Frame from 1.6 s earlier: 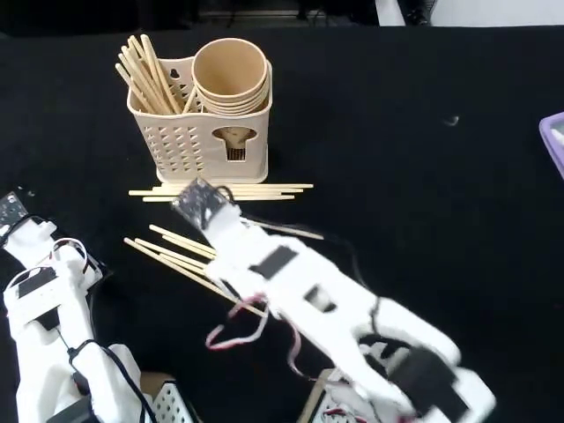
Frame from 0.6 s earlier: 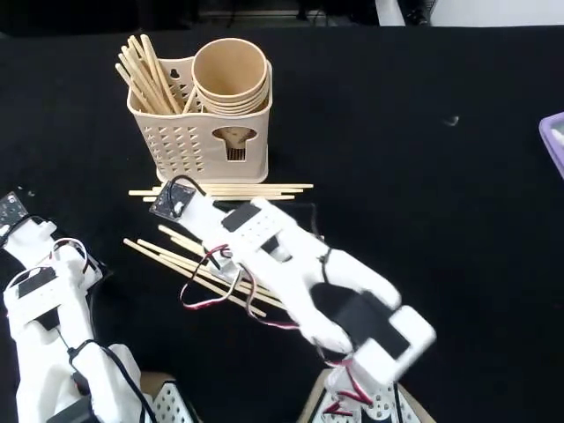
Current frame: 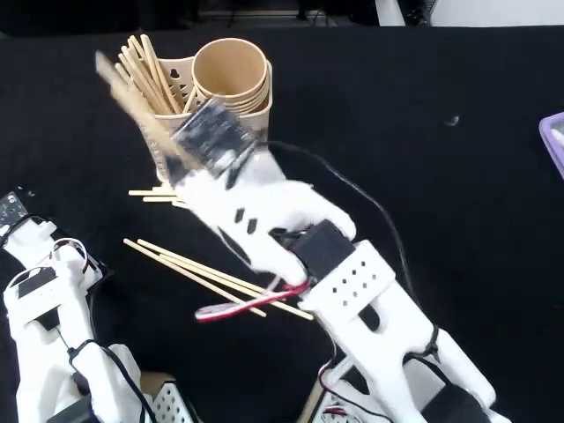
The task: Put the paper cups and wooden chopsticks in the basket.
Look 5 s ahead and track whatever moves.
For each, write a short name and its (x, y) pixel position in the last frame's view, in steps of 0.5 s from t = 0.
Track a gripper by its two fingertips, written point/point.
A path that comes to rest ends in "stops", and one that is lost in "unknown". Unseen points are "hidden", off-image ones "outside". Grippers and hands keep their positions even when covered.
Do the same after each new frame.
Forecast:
wooden chopstick: (159, 137) (166, 119) (172, 102) (173, 92) stops
wooden chopstick: (171, 157) (168, 132) (166, 107) (164, 92) stops
wooden chopstick: (212, 270) (212, 270) (212, 270) (212, 270) (212, 270) (213, 268) (221, 261) (227, 257) (227, 258) (232, 264) (191, 181)
wooden chopstick: (236, 286) (236, 286) (236, 286) (236, 286) (236, 286) (236, 283) (243, 280) (247, 279) (247, 279) (243, 273) (199, 191)
right gripper: (171, 160)/(180, 151) (165, 118)/(181, 109) (158, 77)/(182, 67) (177, 134)/(201, 120) (213, 255)/(230, 237) (225, 281)/(236, 266) (238, 266)/(250, 251) (233, 259)/(248, 242) (215, 265)/(231, 247) (220, 264)/(227, 256) (193, 188)/(201, 180)

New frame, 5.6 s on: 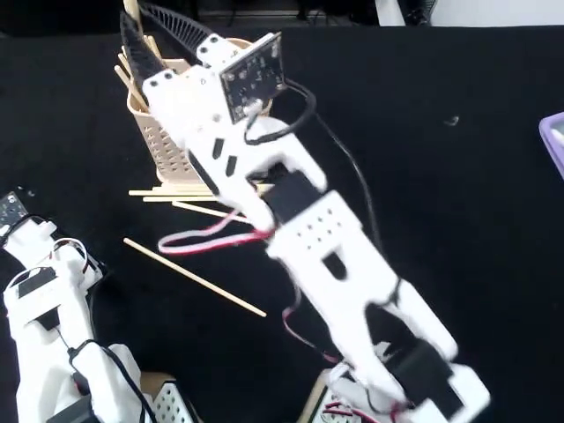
wooden chopstick: (144, 49) (170, 58) (174, 69) (177, 81) (180, 91) stops
wooden chopstick: (146, 58) (172, 64) (171, 73) (169, 81) (167, 89) stops
wooden chopstick: (195, 278) (195, 278) (195, 278) (195, 278) (195, 278) (195, 278) (214, 261) (242, 248) (256, 243) (256, 243) (228, 226)
wooden chopstick: (248, 220) (248, 220) (248, 220) (248, 220) (248, 220) (248, 220) (248, 220) (248, 220) (248, 220) (246, 225) (215, 210)
right gripper: (124, 12)/(140, 6) (155, 36)/(168, 31) (180, 125)/(193, 116) (204, 218)/(217, 204) (225, 301)/(237, 283) (234, 306)/(244, 292) (244, 281)/(249, 273) (273, 265)/(281, 254) (272, 255)/(285, 235) (254, 247)/(264, 228) (226, 227)/(234, 217)

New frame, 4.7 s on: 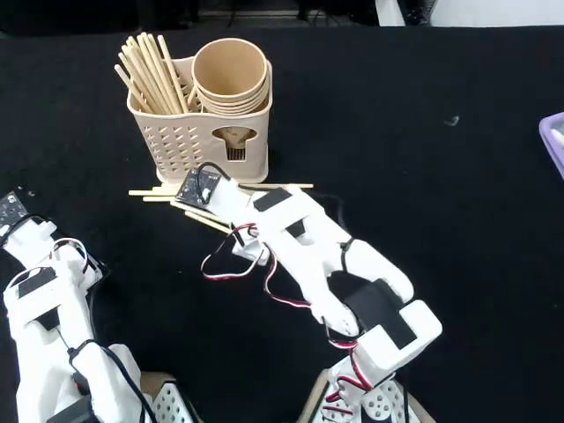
beige perforated basket: (202, 122) (202, 122) (202, 122) (202, 122) (202, 122) (202, 122) (202, 122) (202, 122) (197, 123) (182, 127) (183, 130)
stack of brown paper cups: (231, 85) (231, 85) (231, 85) (231, 85) (231, 85) (231, 85) (231, 85) (231, 85) (226, 86) (207, 93) (208, 96)
wooden chopstick: (171, 92) (171, 92) (171, 92) (171, 92) (171, 92) (171, 92) (171, 92) (171, 92) (167, 91) (157, 91) (159, 91)
wooden chopstick: (165, 93) (165, 93) (165, 93) (165, 93) (165, 93) (165, 93) (165, 93) (165, 93) (161, 92) (150, 92) (152, 92)
wooden chopstick: (180, 91) (180, 91) (180, 91) (180, 91) (179, 91) (178, 91) (178, 91) (178, 91) (174, 91) (162, 91) (164, 91)
wooden chopstick: (167, 89) (167, 89) (167, 89) (167, 89) (167, 89) (167, 89) (167, 89) (167, 89) (163, 89) (152, 89) (154, 89)
wooden chopstick: (256, 243) (205, 211) (154, 134) (139, 64) (147, 88) (150, 110) (151, 110) (151, 110) (145, 109) (130, 107) (131, 106)
wooden chopstick: (244, 228) (189, 194) (142, 116) (139, 54) (153, 76) (158, 93) (159, 93) (159, 93) (155, 92) (144, 91) (145, 90)
wooden chopstick: (219, 198) (219, 198) (219, 198) (219, 198) (219, 198) (219, 198) (219, 198) (219, 198) (217, 207) (214, 226) (214, 226)
wooden chopstick: (205, 193) (205, 193) (205, 193) (205, 193) (205, 193) (205, 193) (205, 193) (205, 193) (204, 199) (202, 212) (202, 212)
wooden chopstick: (228, 189) (228, 189) (228, 189) (228, 189) (228, 189) (228, 189) (228, 189) (228, 189) (227, 197) (226, 214) (225, 213)
wooden chopstick: (237, 186) (237, 186) (237, 186) (237, 186) (237, 186) (237, 186) (237, 186) (237, 186) (233, 193) (227, 210) (226, 208)
right gripper: (252, 243)/(258, 232) (204, 213)/(212, 204) (146, 135)/(160, 124) (119, 53)/(136, 42) (131, 57)/(151, 44) (194, 112)/(216, 100) (286, 185)/(309, 175) (305, 198)/(325, 192) (295, 207)/(312, 202) (274, 229)/(291, 222) (293, 217)/(309, 211)

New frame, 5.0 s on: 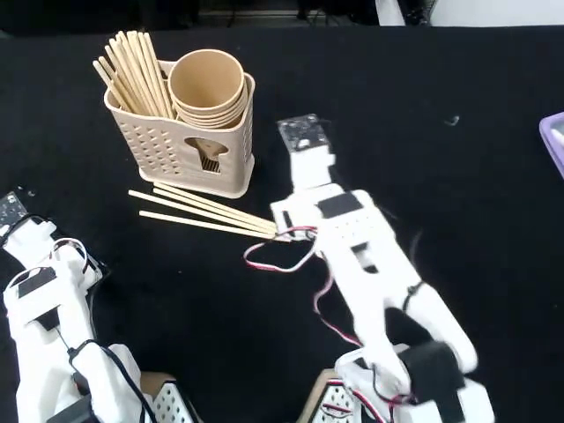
wooden chopstick: (214, 226) (214, 226) (214, 226) (214, 228) (215, 236) (216, 240) (224, 254) (231, 265) (233, 267) (242, 268) (244, 268)
wooden chopstick: (202, 212) (202, 212) (202, 212) (203, 215) (203, 219) (203, 221) (203, 230) (202, 235) (201, 234) (203, 245) (204, 249)
wooden chopstick: (225, 213) (225, 213) (225, 213) (225, 214) (226, 215) (227, 216) (222, 226) (218, 230) (217, 226) stops
right gripper: (293, 217)/(309, 211) (269, 276)/(281, 260) (244, 251)/(251, 233) (237, 238)/(242, 220) (240, 245)/(245, 227) (237, 240)/(242, 218) (238, 245)/(244, 223) (234, 254)/(239, 233) (220, 258)/(227, 236) (220, 255)/(227, 232) (218, 261)/(225, 238)

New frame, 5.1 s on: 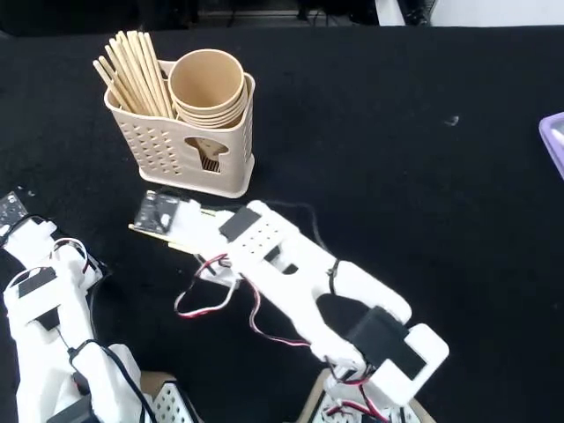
wooden chopstick: (244, 268) (241, 267) (233, 274) (180, 162) (147, 87) (143, 67) (149, 74) (158, 89) stops
wooden chopstick: (204, 249) (204, 249) (211, 266) (165, 143) (138, 65) (140, 55) (158, 72) (181, 92) stops
wooden chopstick: (217, 223) (217, 223) (217, 223) (217, 223) (217, 223) (217, 223) (217, 223) (217, 223) (221, 230) (230, 247) (239, 265)
wooden chopstick: (219, 215) (219, 215) (219, 215) (219, 215) (219, 215) (219, 215) (219, 215) (219, 215) (223, 222) (232, 241) (241, 259)
right gripper: (217, 263)/(224, 240) (202, 259)/(209, 236) (207, 271)/(210, 263) (162, 153)/(171, 145) (131, 72)/(145, 63) (120, 45)/(136, 36) (144, 58)/(166, 44) (199, 140)/(224, 119) (243, 240)/(260, 218) (257, 260)/(270, 241) (270, 280)/(280, 264)

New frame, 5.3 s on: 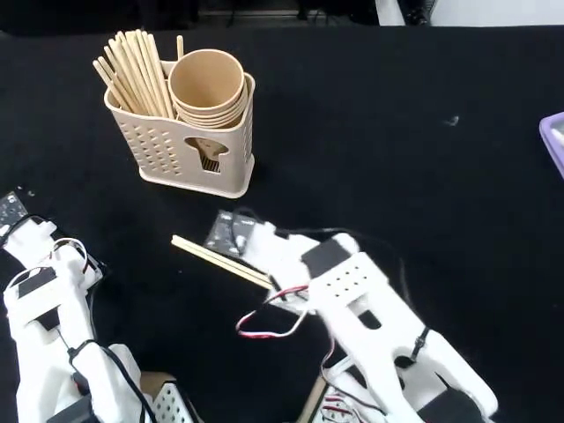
wooden chopstick: (245, 275) (245, 275) (244, 286) (206, 198) (160, 85) (144, 51) (160, 77) (169, 90) stops
wooden chopstick: (247, 270) (247, 270) (247, 282) (210, 195) (163, 82) (147, 48) (149, 76) (150, 90) stops
left gripper: (78, 268)/(99, 263) (78, 268)/(99, 263) (78, 268)/(99, 263) (78, 268)/(99, 263) (78, 268)/(99, 263) (78, 268)/(99, 263) (79, 269)/(100, 264) (95, 267)/(112, 263) (116, 266)/(128, 263) (121, 275)/(132, 272) (124, 280)/(134, 278)
right gripper: (279, 292)/(286, 278) (220, 276)/(234, 254) (211, 277)/(218, 267) (175, 177)/(186, 172) (129, 50)/(148, 49) (118, 16)/(137, 12) (160, 53)/(188, 36) (258, 127)/(289, 112) (356, 212)/(380, 208) (359, 257)/(375, 254) (360, 284)/(372, 282)

